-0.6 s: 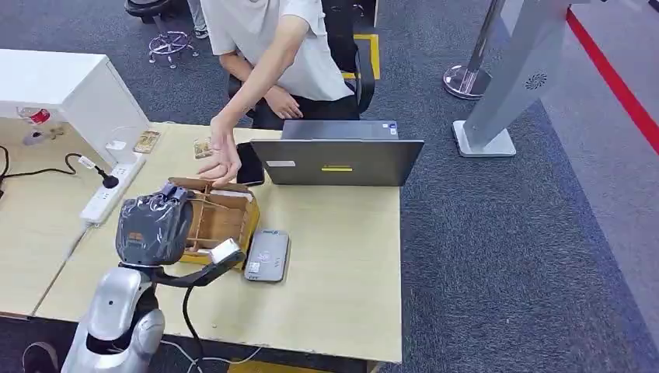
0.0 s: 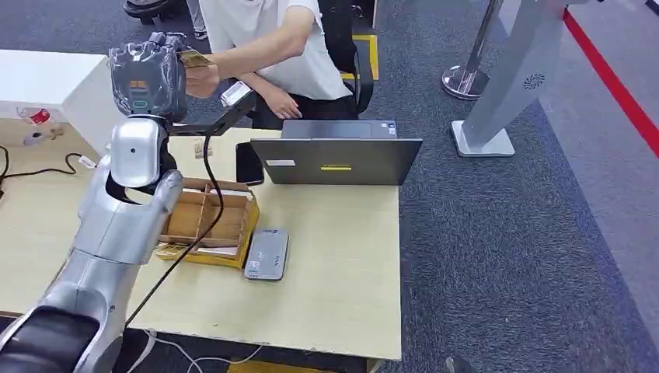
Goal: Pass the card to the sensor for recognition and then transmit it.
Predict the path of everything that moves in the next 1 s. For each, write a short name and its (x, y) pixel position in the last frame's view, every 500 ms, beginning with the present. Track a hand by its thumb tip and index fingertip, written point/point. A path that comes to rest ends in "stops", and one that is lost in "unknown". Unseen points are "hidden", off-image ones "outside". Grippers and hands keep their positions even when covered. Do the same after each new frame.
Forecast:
silver robot hand: (184, 62)/(182, 44) (188, 65)/(187, 45) (199, 100)/(195, 29)
human hand on the left: (189, 71)/(189, 63) (196, 72)/(196, 63) (182, 150)/(174, 146)

